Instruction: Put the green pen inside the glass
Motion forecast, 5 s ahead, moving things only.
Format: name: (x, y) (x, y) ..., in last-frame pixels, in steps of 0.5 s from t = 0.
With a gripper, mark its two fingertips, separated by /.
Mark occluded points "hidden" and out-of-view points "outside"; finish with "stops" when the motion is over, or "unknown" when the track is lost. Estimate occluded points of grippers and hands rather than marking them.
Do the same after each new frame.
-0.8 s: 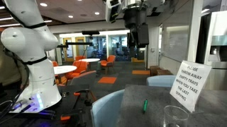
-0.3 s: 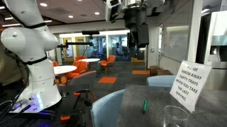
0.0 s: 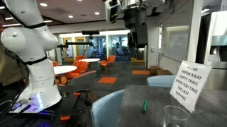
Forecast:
green pen: (145, 106) (145, 106) (145, 106) (145, 106) (145, 106) (145, 106) (145, 106) (145, 106) (145, 106) (148, 107) (157, 105)
gripper: (141, 60)/(133, 57) (132, 66)/(134, 62) (135, 81)/(142, 75) (135, 94)/(146, 88) (132, 94)/(142, 88) (132, 98)/(145, 93) (133, 102)/(148, 100) (136, 108)/(151, 107) (142, 111)/(151, 110) (147, 111)/(149, 111) (156, 109)/(158, 108)

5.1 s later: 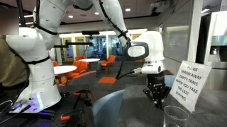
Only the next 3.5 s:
green pen: (159, 105) (168, 98) (190, 95) (193, 103) (192, 107) (185, 108) (183, 116) (183, 120)
gripper: (158, 108)/(160, 107) (169, 100)/(171, 99) (197, 96)/(199, 95) (200, 103)/(202, 103) (198, 106)/(201, 105) (190, 107)/(195, 106) (179, 101)/(193, 98) (168, 90)/(182, 85)

